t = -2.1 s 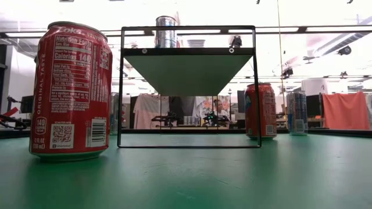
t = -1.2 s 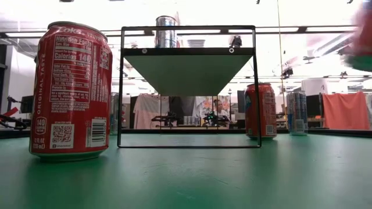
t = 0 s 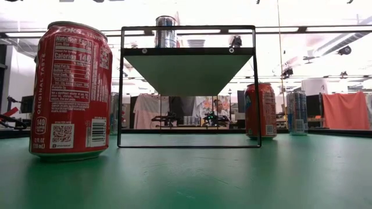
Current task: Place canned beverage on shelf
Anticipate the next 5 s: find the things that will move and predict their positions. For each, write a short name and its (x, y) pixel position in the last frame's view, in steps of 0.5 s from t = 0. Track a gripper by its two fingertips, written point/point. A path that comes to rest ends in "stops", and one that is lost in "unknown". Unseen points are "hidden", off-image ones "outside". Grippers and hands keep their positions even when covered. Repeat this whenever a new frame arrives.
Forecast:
red soda can: hidden hidden (177, 0) hidden hidden hidden hidden hidden hidden hidden (208, 20)
robot's right gripper: outside outside outside outside outside outside outside outside outside outside (193, 13)/(210, 19)

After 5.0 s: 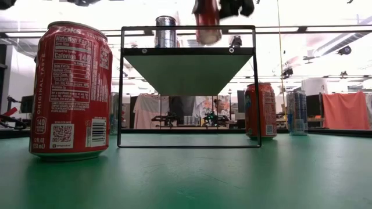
red soda can: (208, 20) (211, 38) (202, 43) (199, 43) (197, 45) (197, 52) stops
robot's right gripper: (193, 13)/(210, 19) (198, 37)/(214, 45) (187, 39)/(203, 45) (183, 38)/(199, 45) (185, 41)/(201, 47) (185, 50)/(202, 55) (183, 49)/(204, 55) (183, 43)/(204, 50) (177, 21)/(199, 27) (195, 15)/(210, 20) (228, 41)/(228, 41)

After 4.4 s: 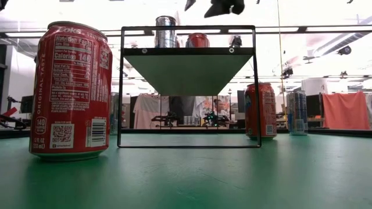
red soda can: (198, 54) (198, 54) (198, 54) (196, 54) (195, 54) (194, 54) (193, 54) (193, 54) (192, 54) (191, 55) (189, 55)
robot's right gripper: (185, 11)/(203, 17) (228, 38)/(229, 38) (220, 47)/(220, 47) (212, 48)/(212, 48) (207, 46)/(207, 46) (209, 42)/(209, 42) (203, 42)/(203, 42) (201, 47)/(201, 47) (212, 46)/(212, 46) (216, 52)/(216, 52) (203, 50)/(203, 50)

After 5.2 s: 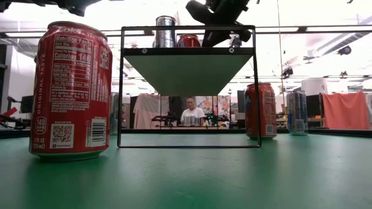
robot's left gripper: outside (122, 21)/(122, 20) (140, 42)/(141, 43) (135, 41)/(135, 41) (128, 40)/(127, 41) (125, 41)/(125, 41) (126, 40)/(125, 40) (126, 40)/(126, 41) (133, 33)/(133, 32) (138, 34)/(138, 33) (138, 33)/(138, 33)
robot's right gripper: (203, 51)/(203, 51) (205, 43)/(205, 43) (205, 42)/(205, 42) (194, 22)/(194, 22) (184, 38)/(184, 38) (184, 41)/(184, 41) (179, 37)/(179, 37) (178, 37)/(178, 37) (176, 43)/(176, 43) stops

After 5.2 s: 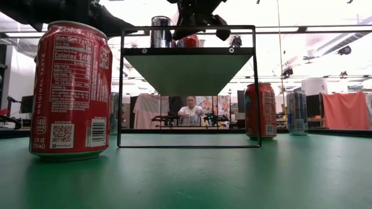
robot's left gripper: (136, 29)/(136, 28) (130, 24)/(130, 23) (124, 17)/(124, 17) (114, 10)/(114, 10) stops
robot's right gripper: (175, 40)/(175, 40) (174, 41)/(175, 41) (178, 25)/(178, 25) (183, 5)/(183, 5) (189, 24)/(189, 24) (184, 38)/(184, 38) (182, 48)/(182, 48) (180, 49)/(180, 49) (178, 51)/(178, 51) (178, 36)/(178, 36) (178, 41)/(178, 41)

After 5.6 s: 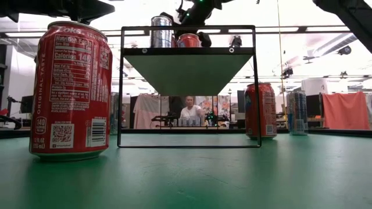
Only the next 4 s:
robot's right gripper: (175, 50)/(175, 50) (176, 54)/(176, 54) (175, 56)/(175, 56) (175, 56)/(175, 56) (175, 56)/(175, 56) (174, 56)/(174, 56) (178, 47)/(178, 47) (212, 58)/(212, 58) (203, 60)/(203, 60)

